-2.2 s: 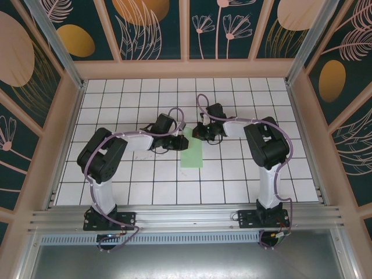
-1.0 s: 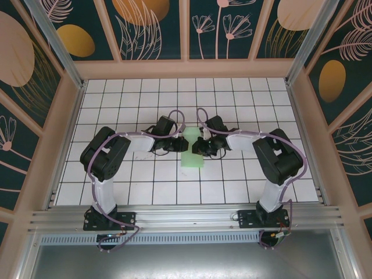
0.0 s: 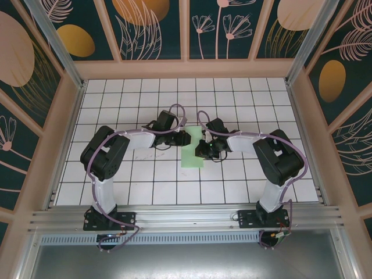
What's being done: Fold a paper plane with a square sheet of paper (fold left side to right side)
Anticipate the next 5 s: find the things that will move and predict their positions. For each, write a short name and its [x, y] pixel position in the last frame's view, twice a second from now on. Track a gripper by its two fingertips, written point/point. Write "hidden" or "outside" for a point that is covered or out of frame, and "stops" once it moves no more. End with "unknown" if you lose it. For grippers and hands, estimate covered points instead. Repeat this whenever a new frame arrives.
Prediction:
robot's left gripper: [188, 141]/[190, 141] [187, 140]/[189, 140] [185, 129]/[187, 129] [179, 124]/[181, 124] [182, 143]/[185, 143] [184, 144]/[186, 144] [184, 145]/[186, 145] [184, 145]/[186, 145] [184, 144]/[187, 144] [177, 137]/[186, 139] [194, 157]/[206, 164]
robot's right gripper: [197, 155]/[198, 156] [197, 155]/[198, 156] [197, 156]/[198, 156] [196, 154]/[199, 154] [205, 134]/[214, 137] [205, 141]/[215, 145] [201, 146]/[210, 151] [198, 150]/[206, 154] [195, 149]/[203, 154] [193, 141]/[199, 146] [191, 137]/[198, 142]

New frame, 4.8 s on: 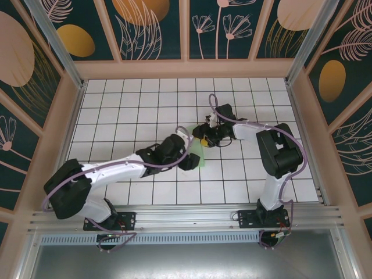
robot's left gripper: [186, 153]/[197, 158] [199, 157]/[212, 167] [193, 157]/[206, 166] [195, 158]/[201, 163] [197, 157]/[202, 161] [197, 158]/[201, 161] [199, 160]/[199, 160] [197, 155]/[197, 155] [192, 157]/[192, 157] [190, 151]/[190, 151] [186, 155]/[186, 155]
robot's right gripper: [192, 138]/[198, 143] [191, 137]/[198, 142] [191, 137]/[198, 142] [191, 138]/[198, 143] [192, 138]/[198, 143] [192, 138]/[198, 143] [192, 135]/[199, 140] [206, 124]/[212, 128] [204, 154]/[204, 154] [203, 162]/[203, 162] [203, 163]/[203, 163]

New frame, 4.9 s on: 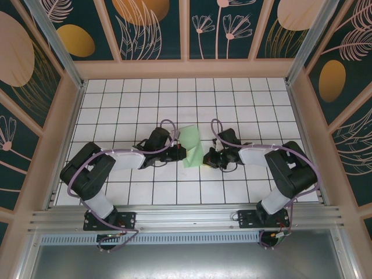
robot's right gripper: [203, 163]/[204, 163] [203, 163]/[203, 163] [203, 163]/[203, 163] [203, 163]/[203, 163] [203, 163]/[203, 163] [203, 163]/[203, 163] [203, 161]/[204, 161] [196, 144]/[197, 144] [196, 141]/[196, 141] [202, 153]/[202, 153] [203, 159]/[204, 159]

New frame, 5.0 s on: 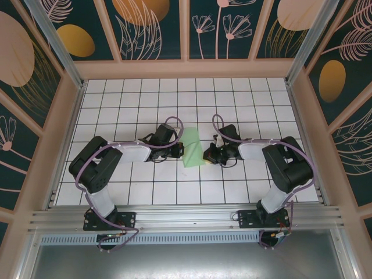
robot's right gripper: [203, 159]/[204, 159] [203, 159]/[203, 159] [203, 159]/[204, 159] [203, 159]/[203, 159] [203, 159]/[203, 159] [203, 159]/[203, 159] [198, 145]/[198, 145] [187, 148]/[187, 148] [189, 150]/[189, 150] [190, 151]/[191, 151] [192, 153]/[192, 153]

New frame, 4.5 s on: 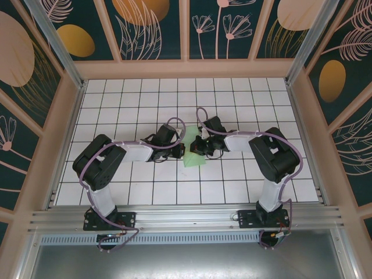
robot's left gripper: [183, 151]/[183, 151] [183, 150]/[183, 150] [186, 146]/[187, 146] [192, 159]/[193, 159] [189, 162]/[190, 162] [188, 163]/[189, 163] [184, 167]/[184, 168] [188, 159]/[188, 159] [186, 163]/[186, 163] stops

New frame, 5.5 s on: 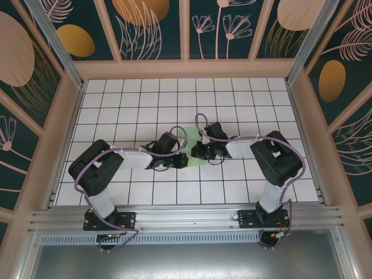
robot's left gripper: [186, 163]/[186, 163] [186, 163]/[186, 163] [187, 162]/[187, 162] [186, 162]/[186, 162] [190, 156]/[190, 156] [190, 163]/[190, 163] [185, 166]/[185, 166] [175, 152]/[179, 152] [180, 149]/[186, 149] [182, 146]/[182, 146] [180, 147]/[180, 147]
robot's right gripper: [192, 155]/[192, 155] [197, 148]/[198, 148] [205, 140]/[205, 140] [193, 146]/[193, 146] [194, 148]/[194, 148] [194, 148]/[194, 148] [194, 148]/[194, 148] [193, 139]/[198, 140] [202, 136]/[213, 139] [198, 142]/[209, 145] [188, 144]/[195, 147]

